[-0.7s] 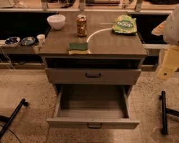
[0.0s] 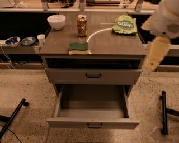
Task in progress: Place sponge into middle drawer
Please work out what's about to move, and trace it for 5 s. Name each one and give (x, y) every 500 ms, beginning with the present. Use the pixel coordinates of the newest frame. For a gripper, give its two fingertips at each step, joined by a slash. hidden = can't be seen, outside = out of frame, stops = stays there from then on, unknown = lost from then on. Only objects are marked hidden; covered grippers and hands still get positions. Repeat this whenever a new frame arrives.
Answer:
green and yellow sponge: (79, 48) (79, 48) (79, 48) (79, 48) (78, 48) (78, 48) (77, 49) (72, 44) (71, 45) (73, 56) (78, 77)
robot gripper: (147, 70)/(142, 27) (119, 62)/(118, 26) (92, 54)/(93, 25) (84, 57)/(87, 31) (81, 58)/(83, 36) (80, 56)/(82, 42) (79, 55)/(81, 45) (76, 52)/(78, 38) (75, 54)/(78, 39) (77, 65)/(80, 49) (80, 85)/(83, 72)

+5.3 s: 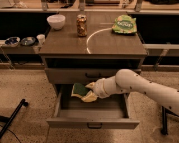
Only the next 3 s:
green and yellow sponge: (81, 91) (82, 90) (85, 94) (87, 97) (88, 100) (89, 102) (90, 105)
robot gripper: (83, 99)/(86, 87) (83, 99)/(86, 87) (86, 101)/(91, 90) (88, 104)/(93, 94) (89, 107)/(95, 96) (89, 111)/(98, 96) (90, 115)/(100, 97)

